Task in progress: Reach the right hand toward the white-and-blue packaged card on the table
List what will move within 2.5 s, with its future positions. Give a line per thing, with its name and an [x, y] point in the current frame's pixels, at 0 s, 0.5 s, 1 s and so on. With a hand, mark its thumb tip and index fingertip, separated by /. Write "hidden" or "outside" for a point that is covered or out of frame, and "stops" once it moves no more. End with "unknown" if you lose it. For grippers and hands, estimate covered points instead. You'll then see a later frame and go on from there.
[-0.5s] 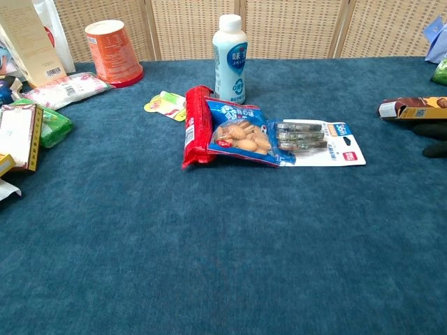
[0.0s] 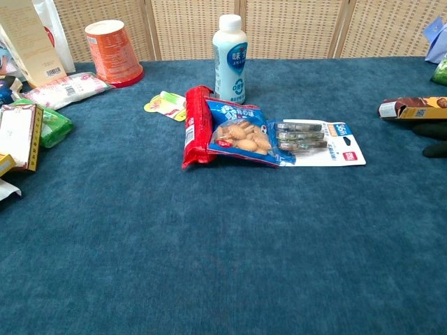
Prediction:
white-and-blue packaged card: [315, 143] [315, 143] [315, 143] [315, 143] [319, 146] [324, 151]
five-fingered robot hand: outside [380, 142]/[346, 67] [311, 160]/[284, 96] [298, 166]/[276, 108] [292, 166]/[275, 116] [295, 162]/[283, 127]

